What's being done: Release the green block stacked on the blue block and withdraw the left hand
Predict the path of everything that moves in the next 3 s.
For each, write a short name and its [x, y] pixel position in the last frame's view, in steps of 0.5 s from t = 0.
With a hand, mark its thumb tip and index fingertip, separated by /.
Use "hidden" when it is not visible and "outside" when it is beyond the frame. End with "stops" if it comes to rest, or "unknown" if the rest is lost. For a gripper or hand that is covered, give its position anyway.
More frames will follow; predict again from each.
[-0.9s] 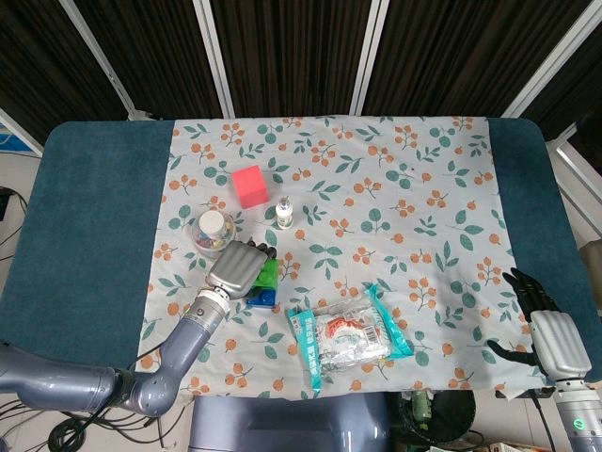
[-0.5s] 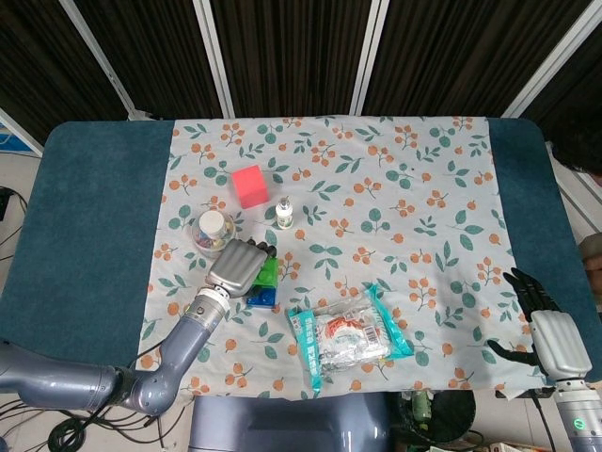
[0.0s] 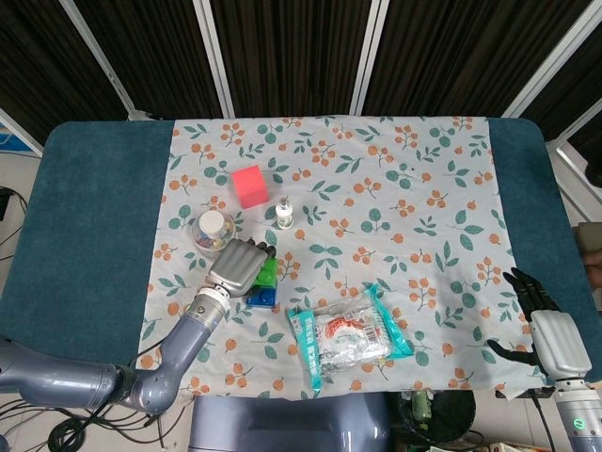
left hand: [258, 288]/[273, 254] [258, 289]/[273, 255] [258, 292]/[272, 258] [256, 293]/[271, 257] [251, 293]/[273, 243] [219, 298]/[241, 236] [176, 304]/[191, 239]

